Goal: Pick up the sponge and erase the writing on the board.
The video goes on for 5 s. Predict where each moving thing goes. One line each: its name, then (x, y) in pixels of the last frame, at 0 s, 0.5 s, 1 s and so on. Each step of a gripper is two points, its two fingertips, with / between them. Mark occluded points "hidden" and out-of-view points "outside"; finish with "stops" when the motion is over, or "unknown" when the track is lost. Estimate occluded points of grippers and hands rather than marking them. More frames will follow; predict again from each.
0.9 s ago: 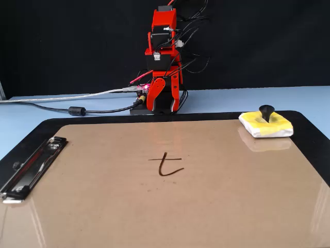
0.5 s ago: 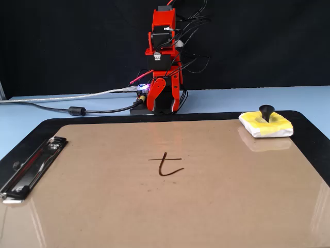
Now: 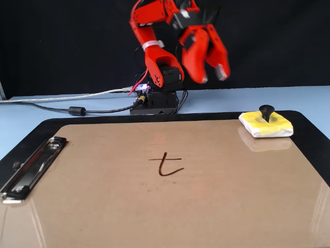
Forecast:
yellow and white sponge with black knob: (266, 124) (266, 124) (266, 124) (267, 125) (259, 115) (169, 124) (159, 139) (155, 143) (154, 145) (160, 140) (167, 133)
red robot gripper: (204, 82)/(223, 79) (251, 107)/(263, 96) (266, 122)/(276, 112) (269, 125)/(276, 116) (260, 113)/(269, 106) (160, 123)/(175, 122) (149, 138)/(165, 138) (144, 142)/(160, 142) (143, 143)/(159, 144) (150, 140)/(164, 140) (161, 135)/(172, 135)

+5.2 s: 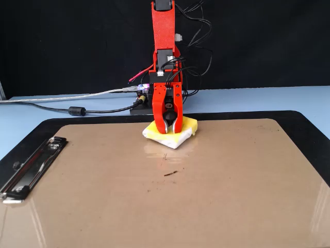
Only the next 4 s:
yellow and white sponge with black knob: (170, 130) (166, 147) (163, 166) (172, 154) (196, 136) (227, 126) (267, 110) (262, 126) (262, 126)
red robot gripper: (166, 133)/(175, 133) (160, 150)/(170, 150) (155, 169)/(166, 169) (168, 157)/(178, 157) (196, 135)/(205, 134) (233, 123)/(242, 120) (280, 109)/(286, 103) (269, 89)/(283, 84) (160, 97)/(184, 96)

